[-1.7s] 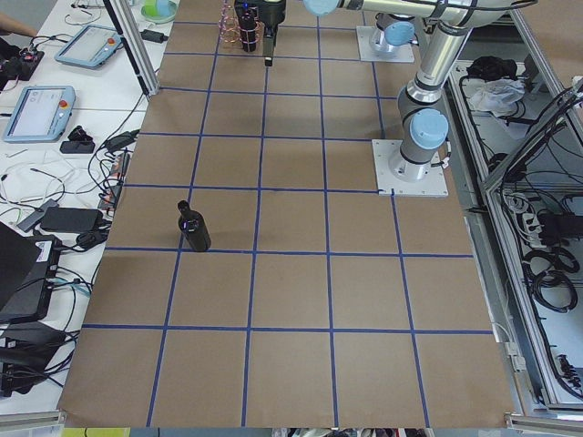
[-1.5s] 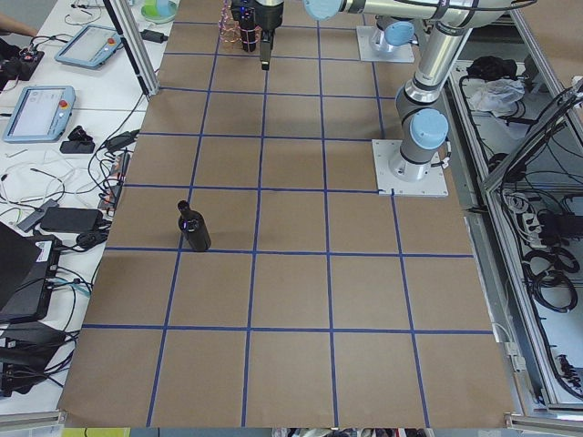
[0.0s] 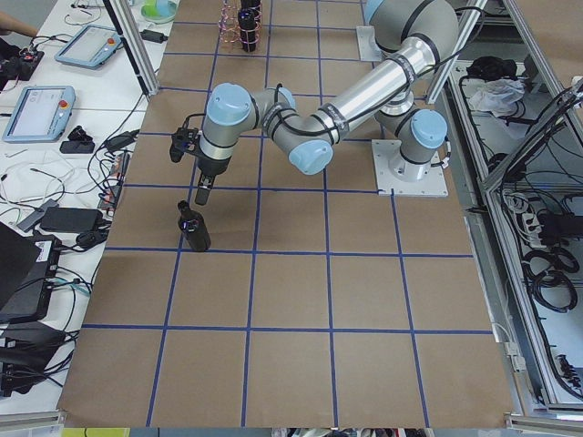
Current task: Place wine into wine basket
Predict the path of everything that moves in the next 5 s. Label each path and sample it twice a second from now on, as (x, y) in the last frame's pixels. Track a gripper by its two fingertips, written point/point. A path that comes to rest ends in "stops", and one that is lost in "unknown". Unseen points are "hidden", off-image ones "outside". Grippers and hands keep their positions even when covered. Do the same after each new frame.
dark wine bottle: (194, 229) (194, 229) (194, 229) (194, 229) (194, 230) (193, 230) (192, 231) (197, 215) (205, 189) (236, 138) (255, 121)
robot's left gripper: (201, 202)/(208, 176) (188, 220)/(196, 194) (186, 222)/(193, 200) (185, 222)/(190, 205) (184, 220)/(188, 208) (183, 218)/(187, 208) (182, 216)/(185, 207) (181, 211)/(184, 202) (193, 171)/(195, 162) (228, 116)/(228, 109) (263, 90)/(261, 83)

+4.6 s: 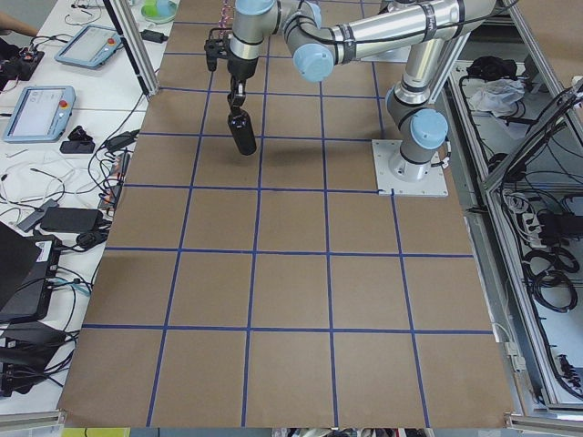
dark wine bottle: (241, 129) (257, 120) (273, 110) (281, 106) (282, 107) (283, 109) (284, 110) (284, 111) stops
robot's left gripper: (235, 109)/(234, 101) (267, 88)/(264, 82) (278, 85)/(275, 79) (281, 86)/(276, 80) (281, 87)/(276, 82) (282, 87)/(277, 82) (284, 90)/(278, 85) stops

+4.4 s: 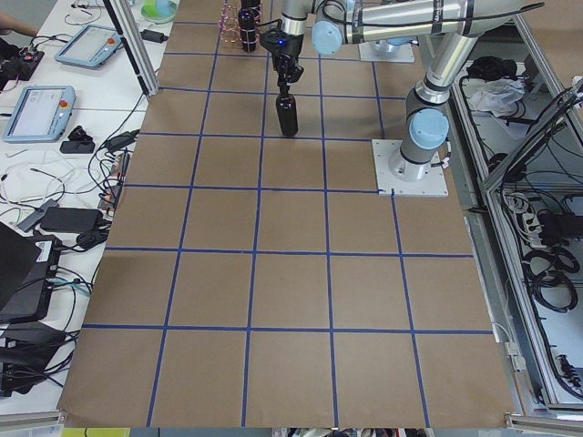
robot's left gripper: (286, 91)/(280, 87) (286, 91)/(281, 87) (288, 92)/(282, 88) (288, 93)/(283, 89) (289, 93)/(281, 86) (279, 87)/(267, 76) (272, 122)/(266, 105) (292, 169)/(285, 147) (291, 176)/(284, 152) stops
robot's right gripper: outside outside outside outside outside outside outside (272, 16)/(269, 2) (284, 46)/(282, 32) (305, 60)/(302, 46) (309, 76)/(305, 62)

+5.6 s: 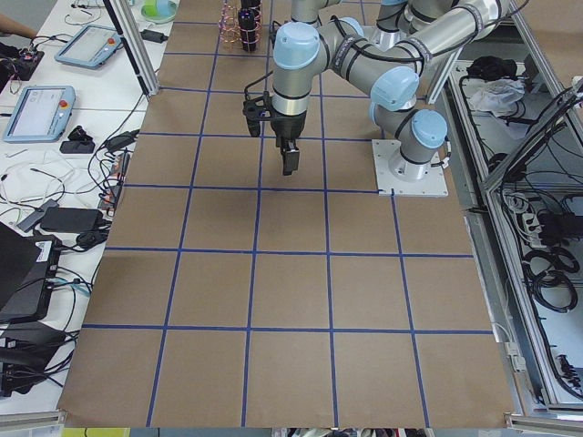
robot's left gripper: (287, 174)/(280, 148) (286, 173)/(279, 147) (286, 173)/(279, 147) (287, 173)/(280, 147) (287, 173)/(280, 147) (287, 173)/(280, 147) (282, 164)/(276, 138) (277, 129)/(272, 106) (282, 86)/(276, 67) (279, 58)/(275, 41) (276, 57)/(273, 40)
robot's right gripper: (300, 92)/(297, 78) (299, 95)/(295, 81) (297, 95)/(294, 83) (296, 95)/(293, 83) (296, 97)/(294, 88) (296, 96)/(294, 90) (291, 86)/(289, 81) (281, 51)/(279, 46) (280, 2)/outside outside outside

